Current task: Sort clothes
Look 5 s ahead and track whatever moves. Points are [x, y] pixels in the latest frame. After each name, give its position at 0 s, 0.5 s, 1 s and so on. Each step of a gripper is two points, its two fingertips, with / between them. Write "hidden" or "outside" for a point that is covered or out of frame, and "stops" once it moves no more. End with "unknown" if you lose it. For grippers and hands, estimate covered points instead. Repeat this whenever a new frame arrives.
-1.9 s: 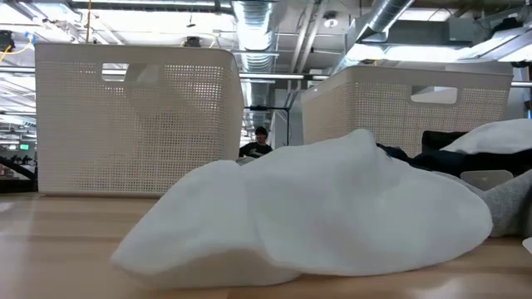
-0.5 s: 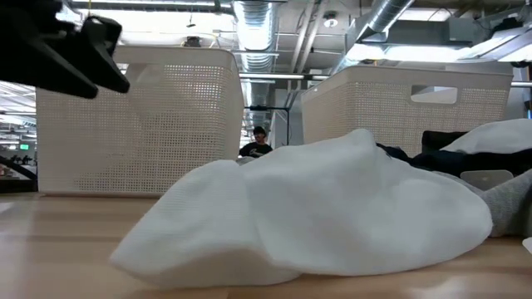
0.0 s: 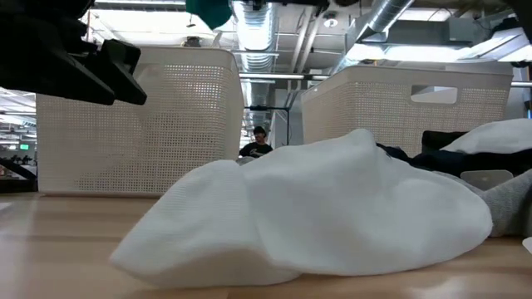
teal cloth: [209, 10] [184, 40] hidden hidden hidden hidden hidden hidden hidden hidden hidden
robot's left gripper: [142, 99]/[114, 100] [148, 112]/[120, 115] [153, 119]/[124, 122] [161, 102]/[133, 103] [162, 100]/[134, 101] [162, 99]/[135, 99] [168, 83]/[142, 78] [171, 75]/[146, 63] stops
robot's right gripper: outside [189, 33]/[189, 33] [204, 78]/[204, 79] [211, 90]/[217, 96] [226, 93]/[232, 96] [231, 53]/[236, 59] outside outside outside outside outside

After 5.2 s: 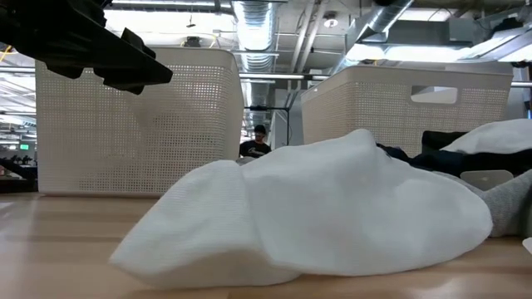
plain white sock: [308, 214] [308, 214] [308, 214] [310, 216] [312, 206] [302, 168] [297, 137] [284, 106] [239, 76] [235, 69] [240, 67]
robot's left gripper: [169, 76]/[143, 63] [168, 76]/[143, 63] [161, 73]/[132, 58] [160, 74]/[130, 59] [159, 72]/[127, 57] [163, 25]/[124, 1] [171, 0]/outside outside outside [246, 4]/outside outside
robot's right gripper: outside [441, 37]/[355, 85] [377, 99]/[328, 114] [380, 218]/[346, 207] [371, 178]/[366, 177] [360, 111]/[360, 111] [324, 49]/[324, 49] outside outside outside outside

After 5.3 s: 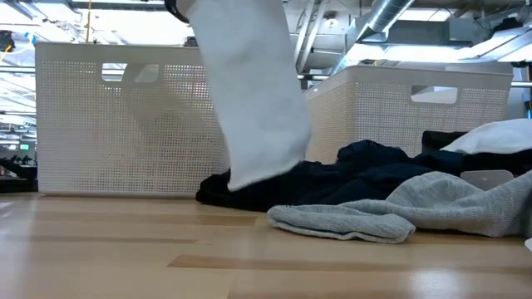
plain white sock: [244, 66] [236, 25] [212, 21] [201, 14] [180, 22] [172, 39] [166, 68] [160, 98] hidden hidden hidden
robot's left gripper: outside outside outside outside outside [180, 3]/[180, 3] [173, 33]/[173, 33] [165, 83]/[165, 83] [153, 106]/[153, 107] [151, 114]/[151, 115] [154, 114]/[153, 114]

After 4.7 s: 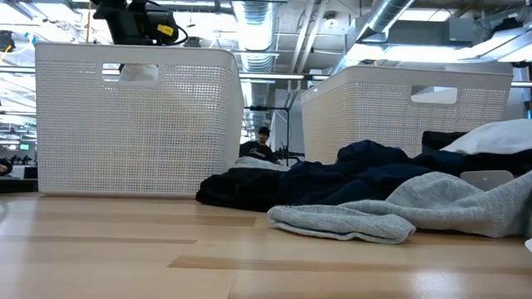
white sock with black logo: [500, 139] [500, 139] [500, 139] [501, 142] [499, 134] [496, 118] [487, 97] [469, 71] [466, 85] [479, 155] [479, 155]
black garment: [489, 159] [489, 159] [489, 159] [489, 161] [490, 158] [492, 152] [495, 138] [497, 115] [496, 120] [492, 158] [492, 158]
robot's left gripper: [153, 114]/[152, 114] [158, 113]/[157, 112] [176, 89]/[175, 85] [191, 65]/[188, 60] [201, 37]/[194, 29] [202, 22]/[193, 13] [200, 16]/[189, 5] [198, 13]/[186, 1] [198, 12]/[186, 0] [196, 7]/outside outside
robot's right gripper: outside outside [524, 113]/[521, 96] [530, 134]/[529, 121] [527, 125]/[527, 124] [517, 82]/[517, 82] [495, 60]/[495, 60] [477, 9]/[477, 9] outside outside/[467, 17] [528, 79]/[472, 90]

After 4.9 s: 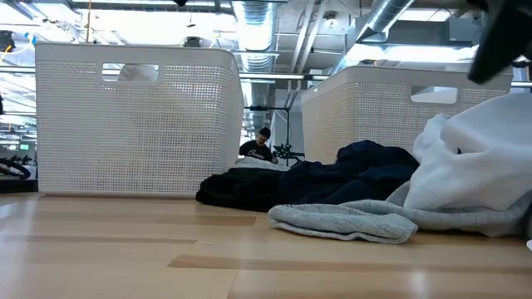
white sock with black logo: [479, 155] [479, 155] [479, 158] [476, 157] [467, 129] [448, 77] [429, 71] [402, 64] [401, 68] [379, 52] [293, 22]
robot's left gripper: outside [198, 5]/outside [202, 14]/outside outside outside [290, 46]/[264, 36] outside [357, 39]/[372, 10] [365, 25]/[369, 19] outside outside
robot's right gripper: [516, 60]/[461, 76] [516, 109]/[483, 110] [505, 117]/[497, 117] [509, 121]/[505, 121] [460, 49]/[460, 49] outside outside outside outside outside outside

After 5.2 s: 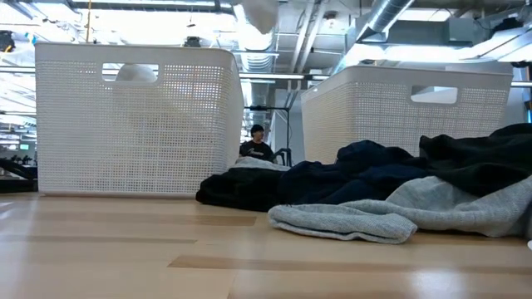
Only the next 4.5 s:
white sock with black logo: [259, 10] [209, 19] [171, 41] [158, 79] [156, 100] hidden hidden hidden hidden hidden
robot's left gripper: outside outside [169, 10]/[169, 10] [166, 49]/[166, 49] [165, 85]/[165, 85] [164, 114]/[164, 114] [163, 128]/[163, 128] [161, 146]/[161, 146] [158, 148]/[160, 148] [158, 125]/[160, 123]

